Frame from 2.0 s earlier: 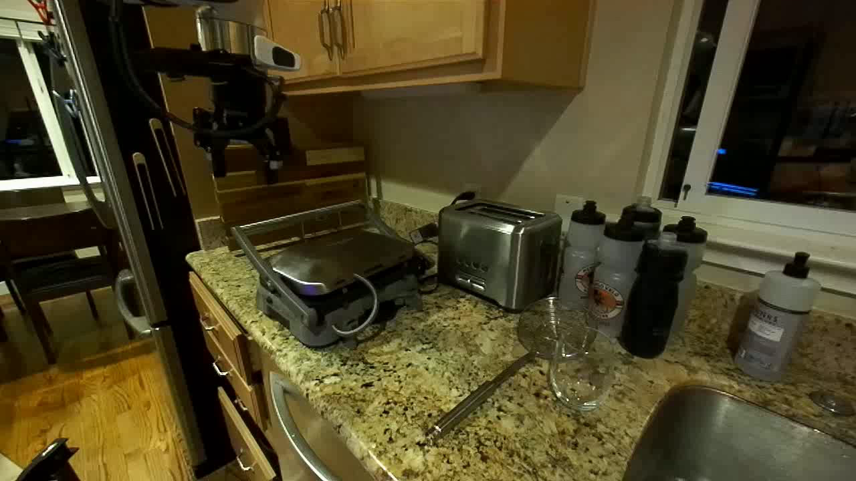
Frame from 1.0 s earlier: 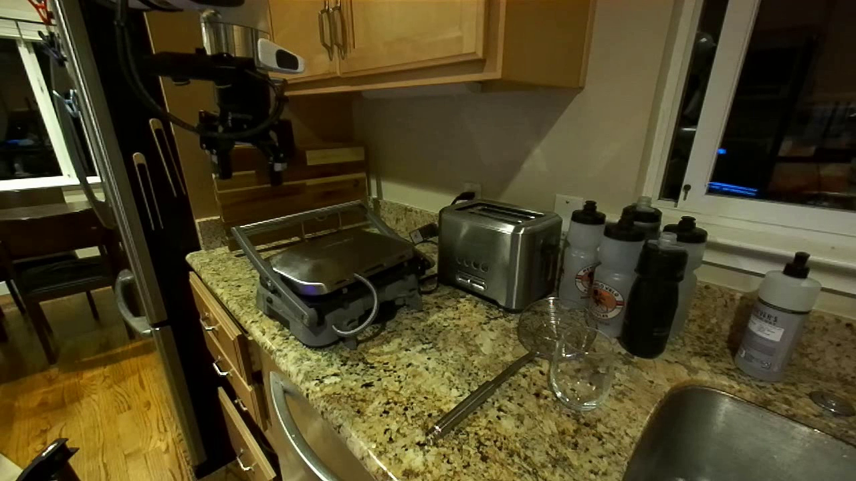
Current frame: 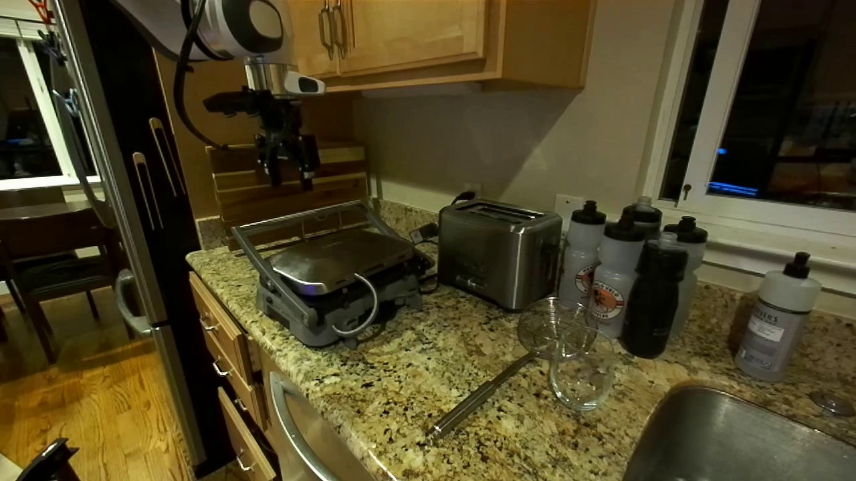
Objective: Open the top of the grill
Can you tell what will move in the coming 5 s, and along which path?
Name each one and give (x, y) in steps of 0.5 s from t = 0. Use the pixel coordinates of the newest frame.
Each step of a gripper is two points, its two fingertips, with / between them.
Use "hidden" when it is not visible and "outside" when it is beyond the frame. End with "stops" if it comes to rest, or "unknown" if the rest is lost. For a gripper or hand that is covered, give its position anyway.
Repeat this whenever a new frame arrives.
black robot gripper: (276, 184)/(308, 190) (276, 188)/(308, 193) (277, 196)/(307, 203) (279, 205)/(306, 212) (280, 211)/(305, 219) (284, 216)/(302, 224) (289, 219)/(296, 223) (290, 219)/(296, 223) (291, 217)/(297, 221) (297, 198)/(302, 202) (319, 161)/(324, 163)

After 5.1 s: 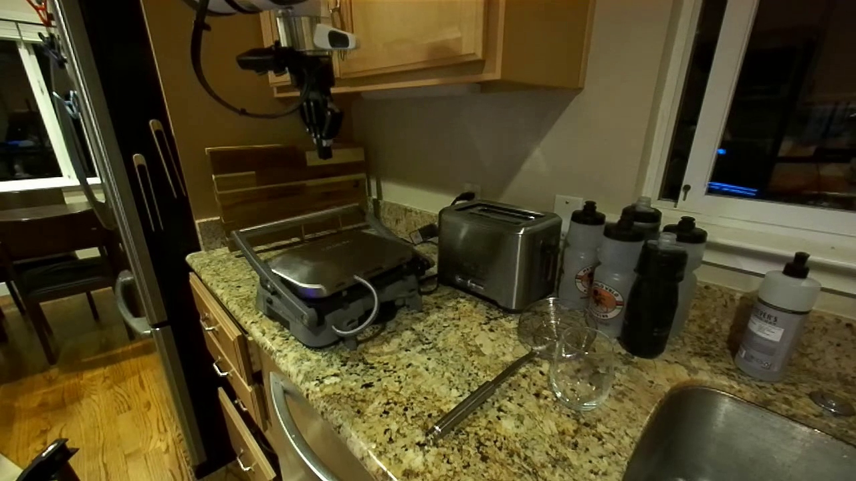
stainless steel grill lid with handle: (332, 258) (332, 258) (332, 258) (332, 258) (332, 258) (332, 258) (332, 258) (332, 257) (333, 254) (336, 247) (338, 240)
black robot gripper: (322, 156)/(328, 158) (314, 167)/(326, 171) (306, 178)/(324, 185) (298, 189)/(322, 198) (291, 198)/(315, 209) (297, 213)/(324, 222) (302, 217)/(323, 225) (311, 215)/(321, 221) (317, 208)/(324, 214) (325, 195)/(332, 200) (333, 182)/(340, 187)

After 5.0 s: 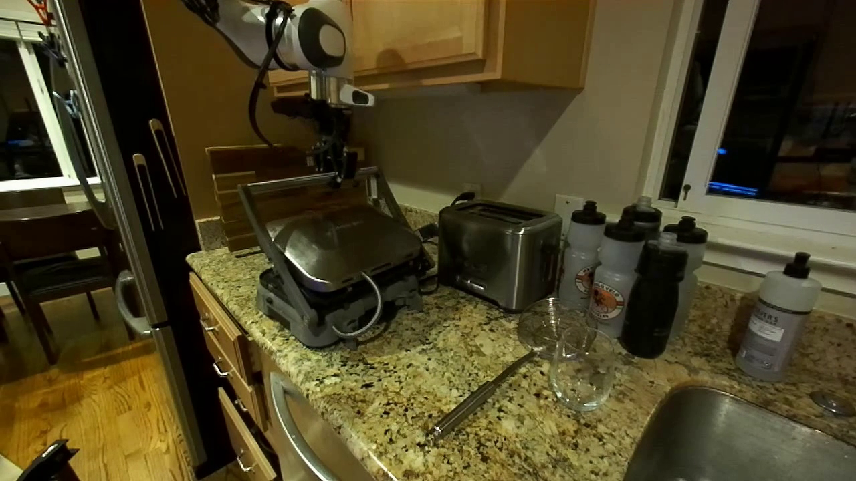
stainless steel grill lid with handle: (338, 240) (340, 238) (341, 236) (345, 234) (357, 233) (371, 238) (379, 242) (383, 246) stops
black robot gripper: (333, 182)/(340, 187) (337, 177)/(344, 182) (341, 173)/(347, 179) (352, 170)/(358, 175) (392, 164)/(399, 169) (429, 176)/(436, 183) (446, 188)/(453, 195) (451, 196)/(459, 203) (452, 202)/(466, 208) (446, 187)/(474, 189) (445, 155)/(476, 146)

